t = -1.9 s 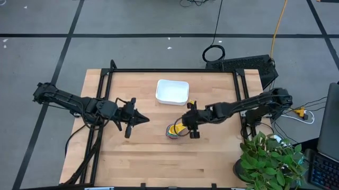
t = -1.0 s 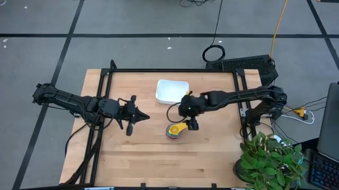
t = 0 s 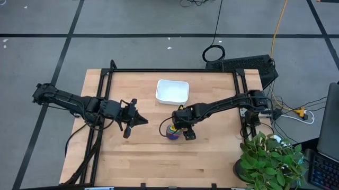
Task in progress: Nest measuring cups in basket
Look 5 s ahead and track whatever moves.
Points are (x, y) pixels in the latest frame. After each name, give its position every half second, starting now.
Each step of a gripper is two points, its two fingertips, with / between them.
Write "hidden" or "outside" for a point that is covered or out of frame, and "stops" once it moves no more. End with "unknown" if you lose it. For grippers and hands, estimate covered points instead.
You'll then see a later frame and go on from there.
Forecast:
yellow measuring cup: (176, 127) (175, 132) (174, 133) (174, 134) (173, 136) (173, 137) (173, 137) (173, 137) (172, 137) (172, 136) (171, 134)
blue measuring cup: (175, 128) (175, 132) (174, 134) (174, 135) (173, 136) (173, 137) (173, 137) (172, 138) (172, 138) stops
green measuring cup: (175, 129) (174, 133) (174, 135) (174, 136) (173, 137) stops
stack of nested measuring cups: (174, 132) (174, 135) (173, 136) (173, 136) (172, 137) stops
robot's right gripper: (184, 133)/(182, 124) (183, 133)/(181, 123) (180, 131)/(177, 121) (181, 134)/(178, 124) (182, 140)/(179, 129) (180, 137)/(178, 126) (180, 140)/(178, 127) (181, 141)/(178, 128) (181, 138)/(178, 127) (180, 136)/(179, 131) (180, 135)/(179, 131)

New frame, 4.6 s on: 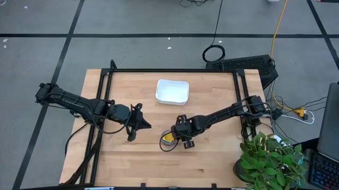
yellow measuring cup: (172, 136) (171, 134) (171, 132) (172, 136) (173, 138) (173, 137) (172, 136) (170, 134) (168, 130) (164, 123) (152, 112)
blue measuring cup: (171, 137) (171, 135) (171, 134) (172, 137) (172, 138) (172, 138) (171, 137) (170, 135) (168, 131) (164, 124) (158, 119)
green measuring cup: (171, 138) (171, 136) (171, 135) (171, 138) (171, 139) (171, 138) (171, 138) (169, 136) (167, 132) (164, 125) (162, 120)
stack of nested measuring cups: (170, 138) (170, 137) (170, 137) (171, 139) (170, 140) (170, 139) (170, 139) (169, 137) (167, 133) (166, 128) (168, 122)
robot's left gripper: (152, 127)/(151, 127) (151, 127)/(151, 127) (151, 127)/(151, 127) (151, 127)/(151, 127) (151, 127)/(151, 127) (151, 126)/(151, 126) (151, 126)/(151, 126) (151, 126)/(151, 126) (151, 126)/(151, 127) (146, 124)/(146, 125) (143, 122)/(143, 123)
robot's right gripper: (180, 136)/(179, 131) (180, 135)/(179, 131) (180, 133)/(179, 129) (181, 137)/(179, 131) (180, 138)/(177, 129) (179, 138)/(177, 130) (178, 136)/(177, 131) (178, 135)/(176, 131) (177, 130)/(176, 126) (176, 125)/(175, 121) (172, 110)/(172, 109)

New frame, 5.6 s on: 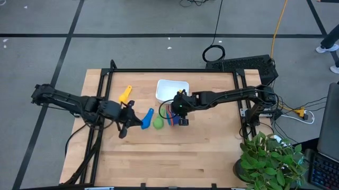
stack of nested measuring cups: (173, 117) (173, 117) (173, 117) (173, 117) (172, 117) (171, 123) (173, 126) stops
robot's left gripper: (144, 124)/(143, 124) (148, 124)/(148, 125) (152, 122)/(152, 122) (157, 122)/(157, 123) (164, 120)/(165, 121) (174, 124)/(174, 124) (171, 126)/(171, 127) (161, 123)/(161, 124) (152, 126)/(152, 131) (155, 122)/(155, 133) (156, 123)/(156, 132)
robot's right gripper: (174, 112)/(174, 111) (177, 112)/(177, 108) (176, 117)/(175, 112) (184, 115)/(183, 110) (179, 120)/(179, 120) (177, 124)/(177, 124) (184, 133)/(184, 133) (190, 132)/(190, 132) (187, 124)/(187, 124) (183, 126)/(184, 120) (183, 127)/(184, 120)

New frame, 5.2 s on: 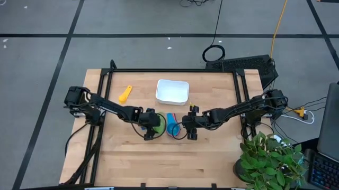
green measuring cup: (159, 125) (160, 124) (160, 124) (161, 125) (160, 126) (158, 126) (157, 127) (155, 121) (153, 115) (150, 109) (150, 109)
robot's left gripper: (158, 124)/(158, 132) (155, 122)/(154, 127) (161, 124)/(160, 133) (164, 122)/(164, 135) (163, 124)/(163, 132) (157, 119)/(158, 128) (162, 126)/(158, 137) (155, 122)/(149, 132) (154, 111)/(150, 120) (155, 107)/(151, 115) (155, 107)/(151, 115)
robot's right gripper: (183, 127)/(184, 120) (183, 127)/(184, 120) (182, 127)/(183, 120) (182, 127)/(182, 120) (182, 127)/(182, 120) (181, 127)/(182, 120) (173, 126)/(174, 119) (165, 115)/(167, 107) (163, 113)/(165, 102) (157, 112)/(162, 98) (149, 108)/(155, 95)

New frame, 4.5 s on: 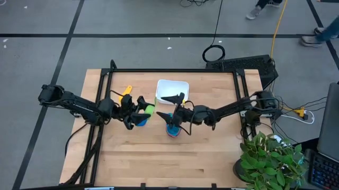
green measuring cup: (150, 109) (150, 109) (151, 110) (151, 112) (152, 114) (156, 118) (169, 125) (177, 127) stops
robot's left gripper: (155, 107)/(151, 115) (155, 107)/(151, 115) (155, 107)/(151, 115) (156, 106)/(150, 116) (155, 103)/(150, 113) (147, 94)/(143, 106) (146, 99)/(143, 110) (151, 105)/(149, 116) (152, 106)/(151, 117) (152, 106)/(151, 117) (142, 110)/(146, 116)
robot's right gripper: (157, 112)/(162, 98) (149, 108)/(155, 95) (151, 106)/(153, 101) (151, 107)/(153, 103) (153, 109)/(155, 105) (157, 113)/(158, 109) (176, 126)/(174, 121) (181, 123)/(178, 119) (180, 122)/(177, 118) (180, 118)/(177, 113) (184, 122)/(183, 120)

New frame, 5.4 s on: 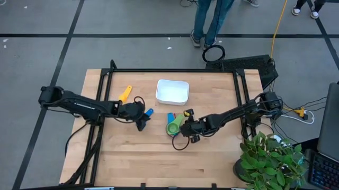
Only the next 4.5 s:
green measuring cup: (175, 126) (172, 128) (172, 128) (171, 129) (165, 131) stops
stack of nested measuring cups: (173, 127) (171, 128) (171, 129) (170, 129) (163, 132) stops
robot's left gripper: (149, 117)/(150, 119) (151, 119)/(151, 119) (151, 118)/(151, 118) (151, 118)/(151, 119) (145, 117)/(145, 117) (140, 114)/(142, 121) (138, 113)/(142, 121) (139, 114)/(143, 123) (139, 116)/(143, 122) (148, 121)/(148, 127)
robot's right gripper: (183, 125)/(183, 125) (177, 129)/(177, 129) (179, 133)/(179, 133) (175, 132)/(175, 132) (171, 139)/(171, 139) (175, 132)/(175, 132) (176, 131)/(176, 131) (176, 129)/(176, 128) (176, 130)/(176, 128) (172, 124)/(171, 121)

